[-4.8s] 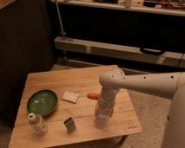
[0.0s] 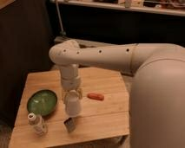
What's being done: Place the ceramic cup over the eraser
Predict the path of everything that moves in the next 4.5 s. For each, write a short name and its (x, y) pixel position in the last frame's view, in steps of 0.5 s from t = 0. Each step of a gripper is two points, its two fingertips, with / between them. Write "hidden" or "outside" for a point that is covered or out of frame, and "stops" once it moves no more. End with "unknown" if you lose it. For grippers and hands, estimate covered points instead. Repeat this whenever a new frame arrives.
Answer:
white ceramic cup: (73, 105) (71, 106) (73, 104) (71, 106) (71, 109) (69, 114) (69, 115) (70, 116) (71, 116) (72, 122)
robot's right gripper: (74, 100)/(75, 100) (72, 102)/(75, 100) (73, 100)/(75, 100) (74, 100)/(75, 100) (73, 103)/(74, 103) (72, 107)/(74, 107) (71, 109)/(74, 108) (67, 112)/(77, 108) (61, 115)/(83, 105) (59, 115)/(84, 104)

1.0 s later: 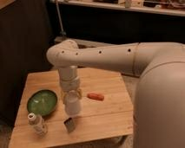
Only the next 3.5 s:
white ceramic cup: (73, 104) (71, 106) (71, 109) (69, 114) (69, 115) (70, 116) (71, 116) (72, 122)
robot's right gripper: (73, 100)/(75, 100) (74, 100)/(75, 100) (73, 103)/(74, 103) (72, 107)/(74, 107) (71, 109)/(74, 108) (67, 112)/(77, 108) (61, 115)/(83, 105) (59, 115)/(84, 104)

